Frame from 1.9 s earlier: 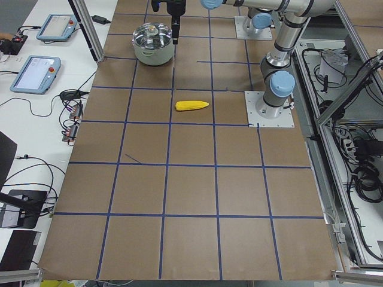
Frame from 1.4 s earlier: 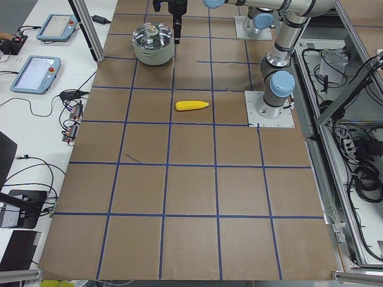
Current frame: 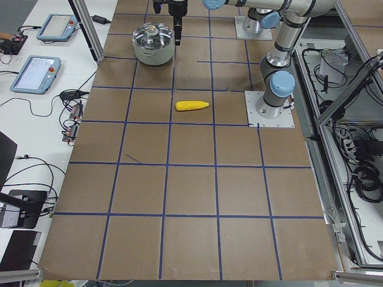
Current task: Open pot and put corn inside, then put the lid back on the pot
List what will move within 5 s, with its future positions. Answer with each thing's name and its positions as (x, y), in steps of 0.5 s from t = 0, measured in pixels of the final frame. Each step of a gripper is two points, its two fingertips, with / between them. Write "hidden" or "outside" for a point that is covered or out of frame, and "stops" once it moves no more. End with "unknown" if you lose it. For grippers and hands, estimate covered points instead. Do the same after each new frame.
glass pot lid: (153, 35) (153, 35) (153, 35) (153, 35) (153, 35) (153, 34) hidden hidden hidden hidden (181, 1)
robot's left gripper: (177, 46)/(177, 34) (178, 46)/(177, 34) (177, 46)/(177, 34) (177, 46)/(177, 34) (177, 46)/(177, 34) (177, 46)/(177, 34) (178, 51)/(178, 39) (180, 78)/(179, 65) (184, 100)/(183, 87) (186, 111)/(186, 99) (187, 110)/(187, 103)
robot's right gripper: (160, 13)/(160, 4) (157, 29)/(157, 20) (155, 35)/(155, 25) (153, 36)/(154, 28) (153, 35)/(154, 30) (155, 32)/(155, 27) (157, 12)/(157, 7) outside outside outside outside

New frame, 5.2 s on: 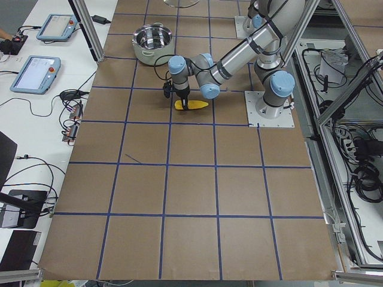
yellow corn cob: (191, 105) (180, 92) (156, 55) (149, 39) (152, 36) (154, 35) (154, 37) (154, 40) (153, 43) stops
glass pot lid: (181, 1) (179, 1) hidden hidden hidden hidden hidden hidden hidden (161, 13) (158, 21)
robot's left gripper: (186, 108)/(186, 103) (171, 88)/(171, 84) (148, 53)/(149, 49) (140, 38)/(141, 35) (147, 37)/(148, 34) (151, 39)/(152, 36) (149, 42)/(151, 36) (144, 44)/(147, 34) (145, 44)/(147, 33) (167, 49)/(168, 37) (178, 46)/(179, 34)
robot's right gripper: outside outside outside outside outside outside outside outside outside (161, 13)/(160, 9) (155, 23)/(154, 19)

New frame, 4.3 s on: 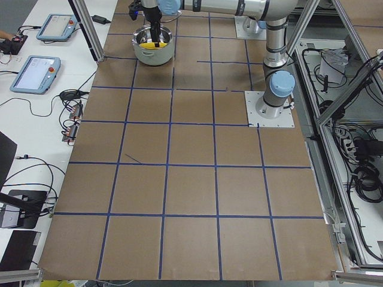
glass pot lid: (163, 11) (159, 18) (155, 26) (152, 31) (152, 33) stops
robot's left gripper: (158, 47)/(159, 36) (178, 46)/(179, 34) (174, 46)/(175, 34) (175, 45)/(176, 33) (175, 46)/(176, 34) (175, 46)/(176, 34) (175, 46)/(176, 34) (175, 46)/(176, 34) (175, 47)/(176, 35) (178, 48)/(178, 37) (178, 51)/(178, 40)
robot's right gripper: (164, 8)/(163, 4) (157, 21)/(156, 16) (154, 27)/(153, 23) (154, 31)/(153, 26) (154, 32)/(153, 28) (154, 34)/(153, 29) (154, 34)/(153, 29) (153, 33)/(151, 25) (155, 20)/(153, 11) (169, 6)/outside outside

